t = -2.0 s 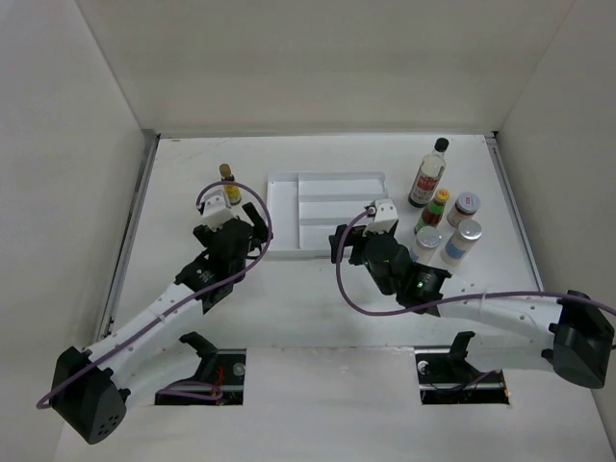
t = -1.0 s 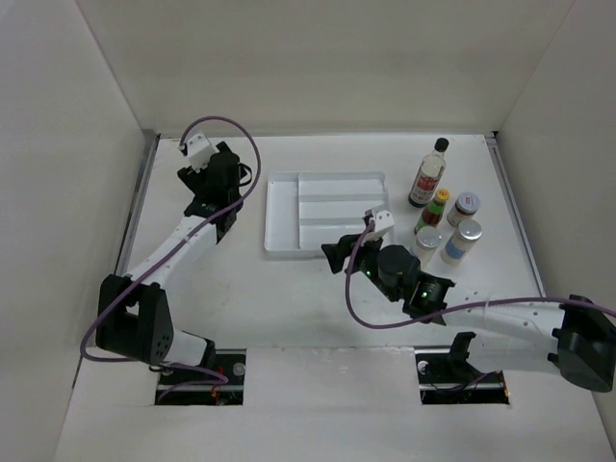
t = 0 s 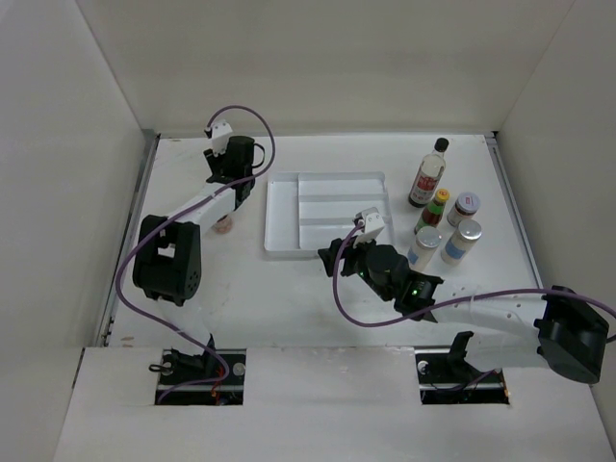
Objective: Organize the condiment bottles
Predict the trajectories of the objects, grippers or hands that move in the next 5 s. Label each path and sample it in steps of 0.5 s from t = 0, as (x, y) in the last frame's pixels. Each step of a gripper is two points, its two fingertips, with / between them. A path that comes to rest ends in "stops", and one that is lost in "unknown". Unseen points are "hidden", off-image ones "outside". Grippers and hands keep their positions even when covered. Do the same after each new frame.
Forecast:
robot's left gripper: (219, 170)/(230, 166) (221, 164)/(230, 160) (271, 146)/(281, 144) (278, 158)/(287, 156) (273, 157)/(286, 154) (254, 164)/(287, 155) (194, 216)/(221, 197) (203, 214)/(224, 200) (210, 208)/(229, 196) (261, 189)/(282, 182) (273, 192)/(293, 187)
robot's right gripper: (319, 249)/(341, 240) (321, 247)/(344, 238) (326, 241)/(349, 233) (327, 241)/(350, 233) (327, 240)/(351, 232) (327, 240)/(353, 232) (326, 239)/(354, 231) (324, 244)/(352, 235) (324, 244)/(352, 234) (326, 239)/(355, 230) (327, 238)/(355, 230)

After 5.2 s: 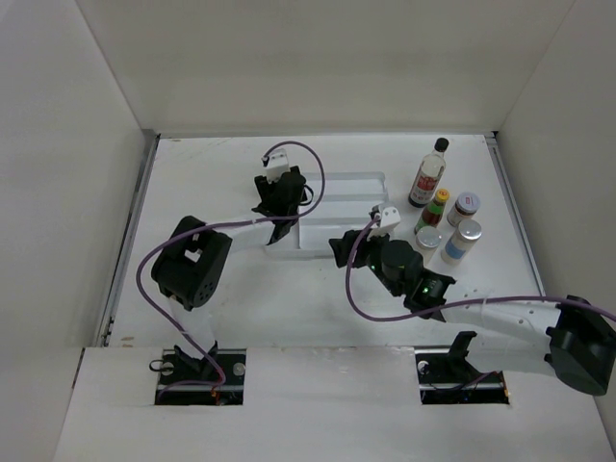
green-label sauce bottle with yellow cap: (431, 212) (431, 212) hidden (431, 212) (431, 212) (379, 200) (315, 197) (281, 211) stops
robot's left gripper: (273, 190)/(294, 186) (267, 191)/(302, 183) (237, 232)/(265, 226) (235, 240)/(264, 233) (237, 240)/(265, 232) (235, 239)/(263, 231) (221, 244)/(249, 232) stops
robot's right gripper: (330, 239)/(354, 231) (354, 222)/(376, 218) (425, 178)/(460, 189) (431, 188)/(459, 197) (432, 194)/(445, 197) (404, 170)/(419, 171) (292, 187)/(305, 183) (276, 204)/(288, 200) (270, 190)/(296, 183) (423, 117)/(458, 130) (432, 147)/(454, 153)

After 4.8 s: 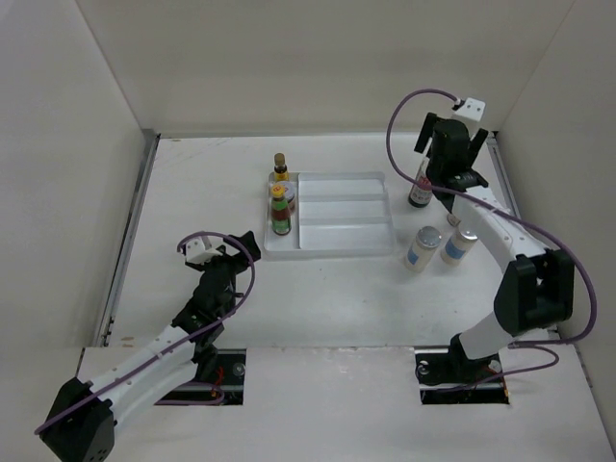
tall clear bottle with black cap: (428, 174) (431, 174) (383, 160) (323, 174) (312, 175) (312, 178) (318, 186) stops
robot's right gripper: (432, 136)/(464, 146) (436, 147)/(448, 150) (393, 134)/(407, 135) (318, 145)/(330, 143) (309, 149)/(321, 148) (309, 160)/(322, 159) (314, 170)/(326, 168) (304, 168)/(328, 165) (363, 182)/(398, 185) (413, 225)/(446, 237) (412, 225)/(435, 230)

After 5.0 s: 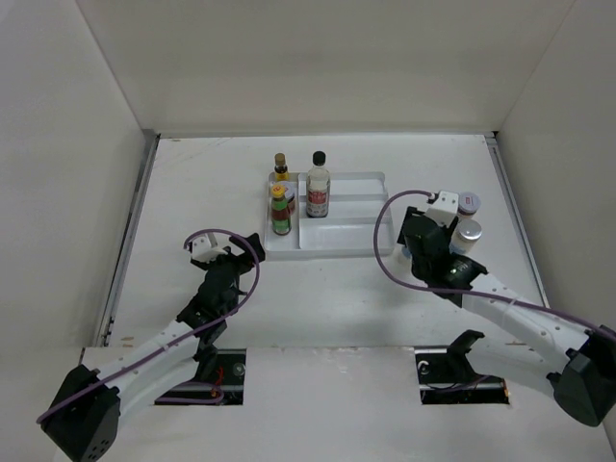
blue-label shaker with silver lid: (417, 242) (363, 205) (347, 193) stops
blue-label shaker with silver lid: (461, 242) (461, 242) (461, 242) hidden hidden hidden hidden (422, 215) (384, 193) stops
robot's right gripper: (410, 222)/(433, 227) (349, 178)/(371, 179) (341, 176)/(363, 177) (341, 178)/(366, 180) (409, 173)/(441, 187) (463, 215)/(493, 236) (456, 223)/(477, 236) (415, 191)/(438, 200) (377, 173)/(399, 179) (371, 183)/(395, 188) (416, 160)/(447, 175)

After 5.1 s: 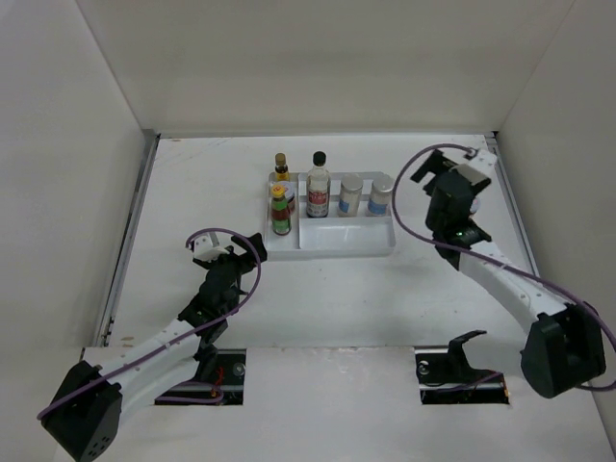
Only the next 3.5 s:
short white-lidded jar: (463, 210) hidden hidden hidden hidden hidden (350, 228) (350, 228)
robot's right gripper: (428, 161)/(458, 177) (458, 195)/(484, 213) (450, 204)/(469, 216) (377, 211)/(401, 214) (342, 218)/(365, 217) (334, 222)/(362, 222) (371, 184)/(404, 192) (454, 204)/(476, 226)

